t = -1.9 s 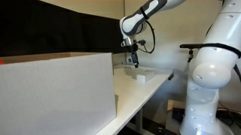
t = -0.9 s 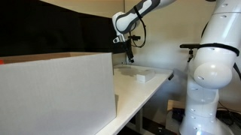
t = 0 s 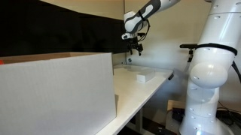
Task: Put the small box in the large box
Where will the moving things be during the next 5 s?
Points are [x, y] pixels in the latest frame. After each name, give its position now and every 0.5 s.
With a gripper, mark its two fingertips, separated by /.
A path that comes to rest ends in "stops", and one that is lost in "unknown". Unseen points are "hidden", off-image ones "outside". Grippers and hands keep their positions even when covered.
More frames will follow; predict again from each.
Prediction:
gripper: [132, 54]/[140, 55] [137, 55]/[146, 55] [141, 57]/[150, 57] [142, 59]/[150, 58] [145, 59]/[153, 59] [144, 60]/[152, 59] [140, 64]/[148, 64] [136, 69]/[145, 69] [135, 72]/[143, 72] [136, 75]/[145, 75] [136, 75]/[145, 74]

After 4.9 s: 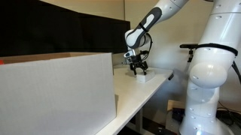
gripper: [136, 75]/[145, 74] [136, 75]/[145, 74] [146, 70]/[155, 70] [148, 71]/[158, 71] [145, 72]/[154, 72] [143, 69]/[152, 71] [141, 71]/[150, 73] [141, 73]/[150, 74] [140, 74]/[149, 75] [138, 74]/[147, 75] [138, 73]/[147, 74]

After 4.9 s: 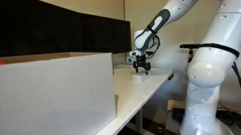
small white box: [142, 76] [142, 76] [142, 75] [141, 75] [140, 75] [141, 73] [141, 70] [141, 66] [138, 65] [132, 63] [126, 61]
gripper: [138, 73]/[147, 74] [138, 73]/[147, 75] [138, 76]/[146, 78] [137, 77]/[144, 78] [136, 76]/[144, 78] [137, 74]/[145, 75] [137, 71]/[145, 71] [137, 67]/[146, 68] [134, 66]/[142, 66] [129, 64]/[136, 65] [122, 62]/[130, 64]

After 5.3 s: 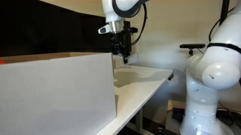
small white box: [122, 60] [116, 54] [114, 51] [113, 50] [108, 43] [100, 34] [87, 30] [74, 29] [55, 36] [41, 45] [40, 50]
gripper: [118, 61]/[126, 63] [112, 55]/[119, 58] [110, 52]/[116, 55] [110, 52]/[116, 55] [105, 44]/[111, 48] [97, 35]/[103, 39] [84, 30]/[92, 32] [71, 31]/[82, 34] [53, 39]/[64, 42] [38, 47]/[47, 50] [38, 52]/[44, 54]

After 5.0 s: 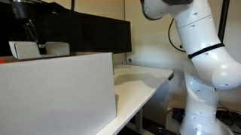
small white box: [40, 50] [44, 50] [46, 50] [48, 56] [46, 60] stops
gripper: [38, 52]/[44, 54] [43, 51]/[47, 53] [45, 52]/[49, 54] [45, 51]/[49, 53] [45, 51]/[49, 53] [43, 50]/[48, 52] [38, 45]/[43, 47] [36, 39]/[41, 41] [37, 34]/[43, 35] [33, 27]/[40, 28] [30, 23]/[37, 24]

